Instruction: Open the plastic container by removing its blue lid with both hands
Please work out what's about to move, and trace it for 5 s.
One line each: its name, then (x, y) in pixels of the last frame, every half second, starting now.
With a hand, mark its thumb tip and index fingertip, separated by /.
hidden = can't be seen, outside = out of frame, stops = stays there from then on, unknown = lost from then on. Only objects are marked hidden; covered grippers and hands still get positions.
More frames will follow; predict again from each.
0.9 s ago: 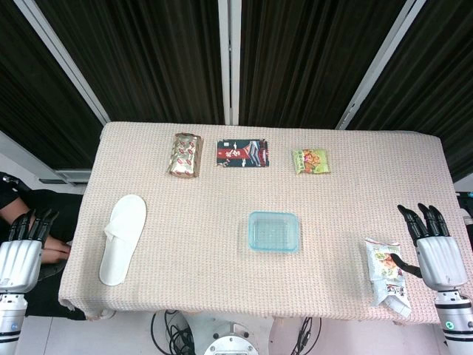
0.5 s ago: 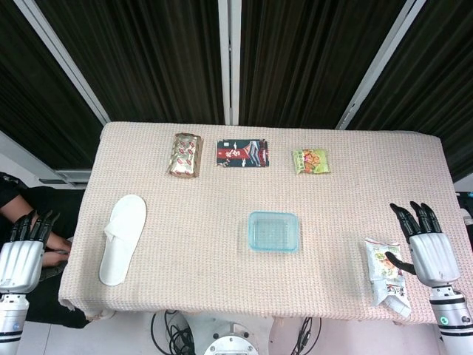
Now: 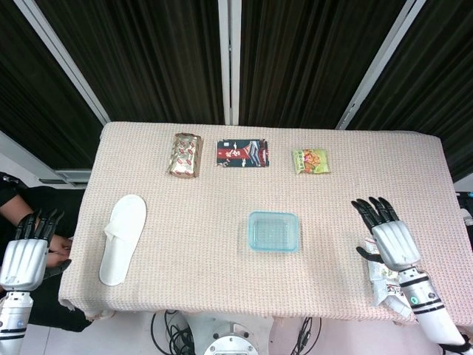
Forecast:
blue plastic lid: (273, 231) (273, 231) (262, 229) (243, 217) (239, 214) (239, 214) (239, 214) (240, 214) (241, 214) (243, 216) (247, 219)
clear plastic container: (273, 233) (273, 233) (262, 231) (243, 219) (239, 216) (239, 216) (239, 216) (240, 216) (241, 217) (243, 218) (247, 221)
left robot hand: (70, 260)/(64, 212) (72, 259)/(66, 212) (72, 259)/(65, 212) (87, 250)/(89, 202) (146, 231)/(167, 188) (195, 230)/(230, 194) (208, 229)/(243, 195) (214, 228)/(247, 196) (215, 227)/(247, 194) (219, 228)/(248, 194) (224, 232)/(251, 197)
right robot hand: (357, 248)/(352, 202) (321, 246)/(307, 204) (289, 243)/(268, 205) (263, 234)/(239, 197) (299, 227)/(283, 186) (327, 233)/(319, 189) (334, 236)/(329, 191) (333, 238)/(328, 193) (334, 239)/(329, 195) (322, 244)/(314, 200) (289, 248)/(275, 210)

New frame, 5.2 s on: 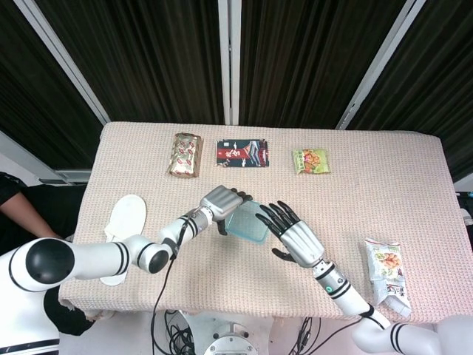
blue plastic lid: (249, 220) (249, 221) (249, 221) (249, 221) (249, 220) (250, 219) (249, 220) (246, 217) (264, 206) (289, 197) (297, 202)
clear plastic container: (248, 222) (248, 222) (248, 223) (248, 223) (248, 223) (248, 223) (248, 223) (242, 224) (238, 224) stops
left robot hand: (225, 234)/(253, 198) (225, 236)/(252, 199) (225, 236)/(252, 199) (225, 236)/(252, 199) (226, 235)/(252, 198) (226, 236)/(252, 198) (227, 237)/(253, 199) (218, 235)/(245, 196) (198, 225)/(220, 183) (168, 213)/(181, 165) (123, 206)/(125, 155)
right robot hand: (273, 250)/(256, 214) (260, 249)/(243, 216) (257, 247)/(239, 216) (256, 246)/(239, 214) (256, 244)/(240, 212) (257, 241)/(245, 215) (257, 237)/(253, 228) (259, 234)/(257, 229) (279, 226)/(277, 222) (302, 218)/(298, 200) (332, 219)/(329, 182)

